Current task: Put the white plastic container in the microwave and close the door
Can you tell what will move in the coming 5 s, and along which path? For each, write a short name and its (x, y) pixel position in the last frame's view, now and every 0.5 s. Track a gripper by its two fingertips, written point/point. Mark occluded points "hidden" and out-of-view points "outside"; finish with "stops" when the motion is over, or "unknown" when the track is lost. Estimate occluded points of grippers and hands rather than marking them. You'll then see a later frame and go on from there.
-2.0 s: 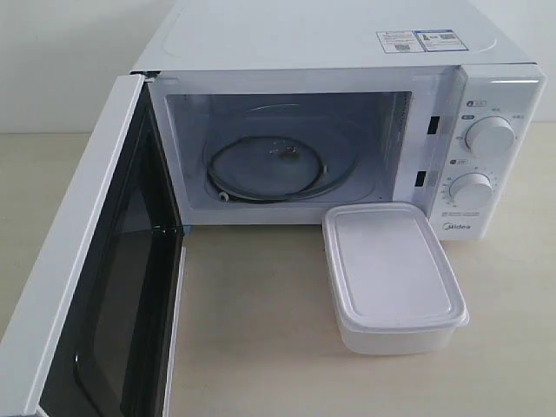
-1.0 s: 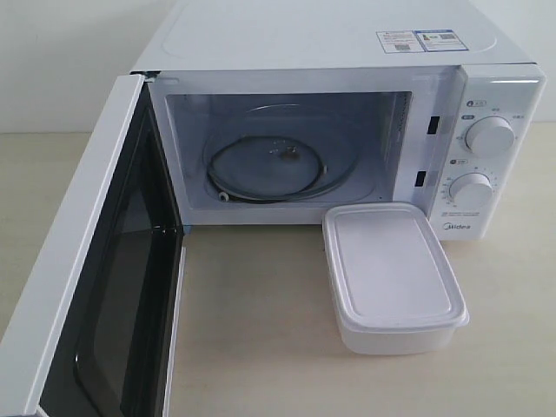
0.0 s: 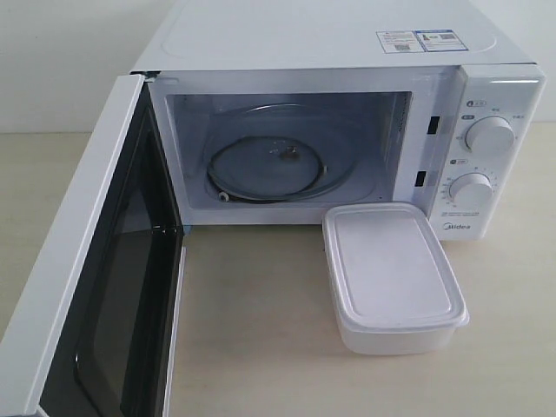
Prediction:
white plastic container: (393, 278) (393, 278) (393, 278) (393, 278) (393, 278) (393, 278) (393, 278) (364, 281) (329, 283) stops
robot's right gripper: outside outside outside outside outside (552, 157)/(552, 157) (489, 259)/(489, 259) (428, 274)/(428, 274) (434, 289)/(434, 289) (397, 286)/(397, 286) (430, 270)/(430, 270)

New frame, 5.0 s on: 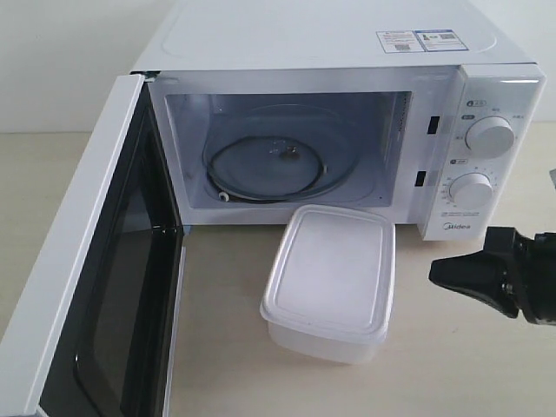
white plastic container: (329, 283) (329, 283) (329, 283) (329, 283) (318, 280) (308, 276) (294, 261) (295, 249) (282, 148) (280, 132) (289, 140)
robot's right gripper: (430, 270)/(430, 270) (433, 272)/(439, 279) (395, 269)/(421, 296) (378, 262)/(401, 288) (371, 269)/(375, 274) (362, 265)/(365, 269) (347, 248)/(350, 253) (343, 256)/(346, 261) (315, 145)/(318, 151) (304, 136)/(307, 142) (314, 129)/(320, 154)

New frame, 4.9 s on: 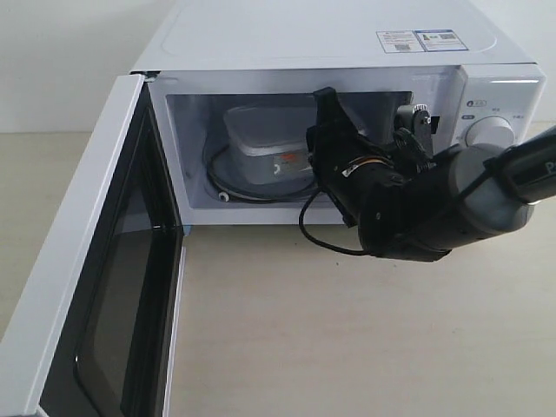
robot's right gripper: (313, 128)/(319, 153) (277, 168)/(278, 168) (278, 169)/(278, 169) (266, 161)/(267, 161) (261, 161)/(261, 161) (265, 158)/(265, 158) (287, 205)/(287, 205) (331, 224)/(332, 224) (337, 205)/(337, 205) outside outside

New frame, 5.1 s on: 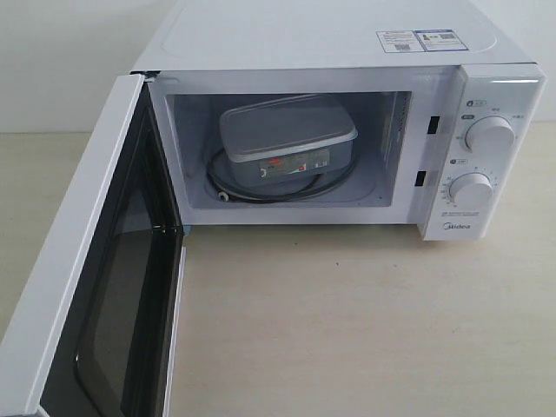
robot's left gripper: outside outside outside outside outside outside outside outside outside (30, 160)/(33, 160) (60, 202)/(62, 203)

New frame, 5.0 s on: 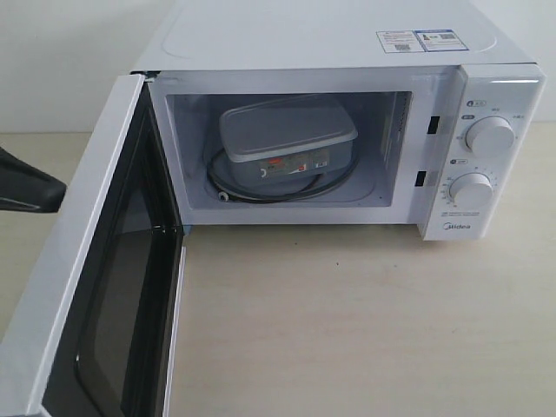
white microwave door: (107, 278) (195, 276) (268, 243) (298, 211) (302, 197) (303, 188) (303, 181) (304, 188) (304, 188) (304, 187) (302, 175)
robot's left gripper: (60, 202)/(62, 203) (136, 207)/(137, 206) (240, 209)/(242, 209) (237, 167)/(239, 167) (264, 130)/(266, 130) (259, 112)/(261, 112) (262, 110)/(264, 110) (257, 144)/(259, 144) (214, 211)/(216, 212) (146, 209)/(148, 211) (128, 198)/(130, 200)
robot's right gripper: outside outside outside outside outside outside outside outside (451, 156)/(452, 156) (354, 139)/(354, 139) (371, 122)/(371, 122)

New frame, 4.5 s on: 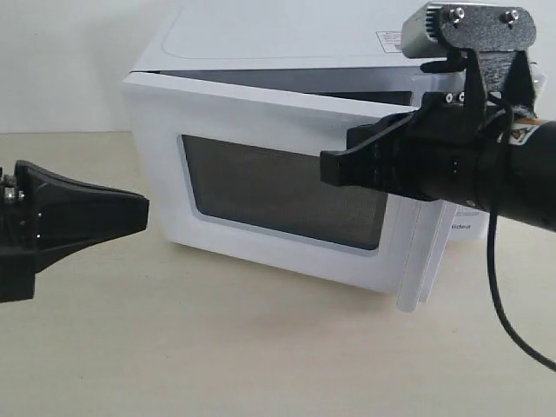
white microwave door: (304, 188) (302, 176) (300, 165) (298, 162) (297, 161) stops
robot's left gripper: (150, 209)/(152, 211) (128, 198)/(130, 200) (128, 201)/(130, 203) (133, 217)/(135, 220) (132, 221)/(134, 224) (129, 216)/(132, 218) (114, 187)/(116, 189) stops
robot's right gripper: (351, 138)/(351, 138) (370, 118)/(371, 118) (376, 116)/(376, 116) (375, 130)/(376, 130) (367, 114)/(367, 114) (390, 112)/(390, 112) (457, 130)/(457, 130) outside outside outside outside

